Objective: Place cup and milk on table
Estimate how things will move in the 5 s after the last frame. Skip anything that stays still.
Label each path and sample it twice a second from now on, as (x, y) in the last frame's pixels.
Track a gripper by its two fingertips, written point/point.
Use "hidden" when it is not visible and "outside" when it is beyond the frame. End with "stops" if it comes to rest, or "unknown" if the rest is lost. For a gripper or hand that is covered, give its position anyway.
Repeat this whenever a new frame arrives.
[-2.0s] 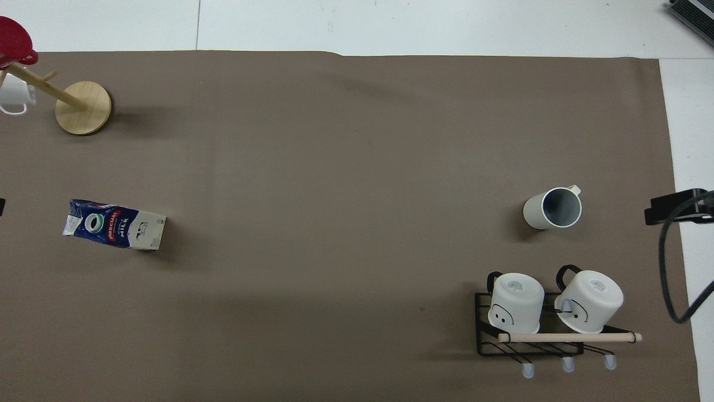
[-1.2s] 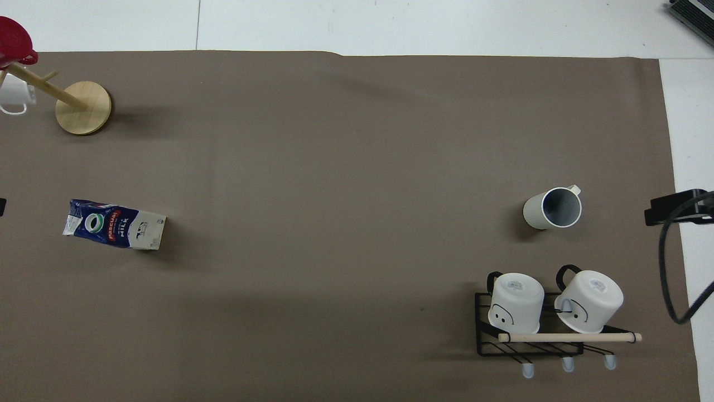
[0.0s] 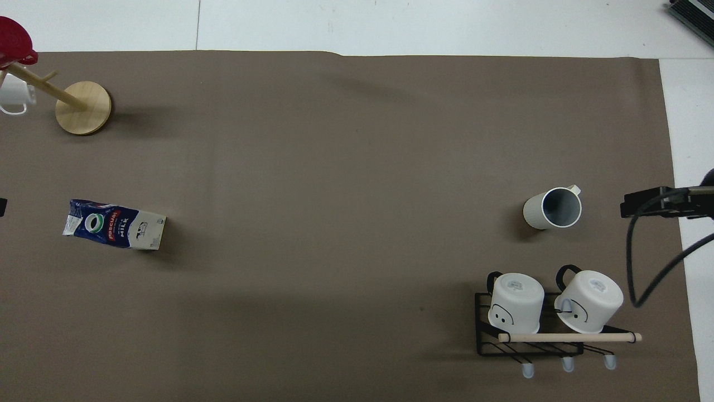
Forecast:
white cup with dark interior: (553, 208) (553, 208) (553, 208) (553, 208) (552, 206) (542, 195) (518, 188) (466, 190) hidden hidden hidden
robot's right gripper: (687, 210)/(625, 209) (601, 200)/(551, 203) (564, 191)/(521, 195) (558, 196)/(518, 203) (543, 199)/(524, 202) (535, 197)/(533, 197) (517, 178)/(515, 177) (460, 178)/(458, 177) (397, 192)/(395, 191) (367, 210)/(365, 209) (367, 205)/(365, 204)

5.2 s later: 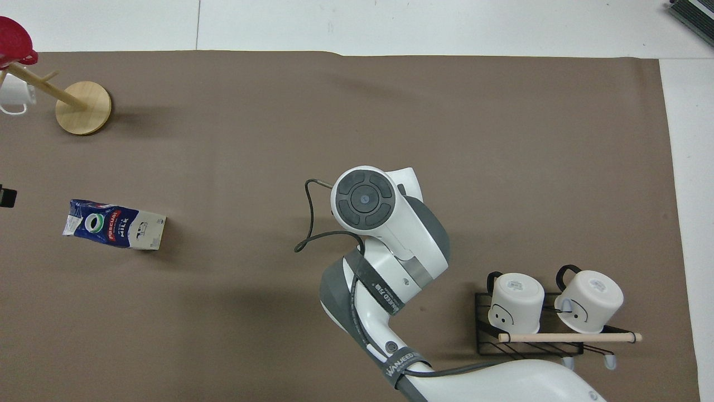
robot's left gripper: (7, 197)/outside (8, 192)/outside (8, 190)/outside (8, 190)/outside (8, 190)/outside (8, 190)/outside (11, 190)/outside (34, 180)/outside (75, 176)/(19, 170) (104, 200)/(55, 194) (116, 212)/(69, 206)
robot's right gripper: (367, 206)/(366, 205) (364, 202)/(362, 201) (364, 204)/(359, 201) (377, 211)/(343, 193) (401, 203)/(358, 187) (470, 195)/(420, 184) (579, 178)/(523, 173) (641, 188)/(582, 182) (687, 195)/(627, 188) outside/(665, 194) outside/(674, 203)

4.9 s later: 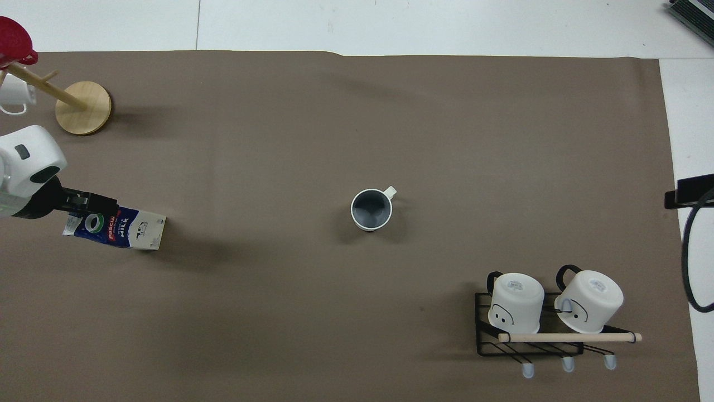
blue and white milk carton: (115, 226) (115, 226) (114, 220) (150, 199) (236, 194) (306, 194) (313, 194) stops
robot's left gripper: (113, 208)/(66, 202) (118, 218)/(75, 213) (108, 213)/(83, 210) (140, 186)/(115, 184) (245, 188)/(221, 186) (319, 195)/(297, 194) (322, 194)/(299, 194) (322, 195)/(300, 194) (333, 194)/(286, 193) (272, 180)/(219, 178) (160, 191)/(97, 188)

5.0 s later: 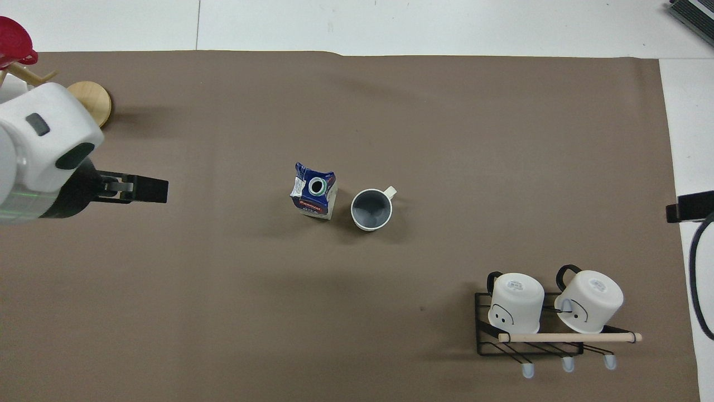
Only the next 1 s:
robot's left gripper: (158, 191)/(96, 188) (72, 176)/(4, 173) (31, 165)/outside

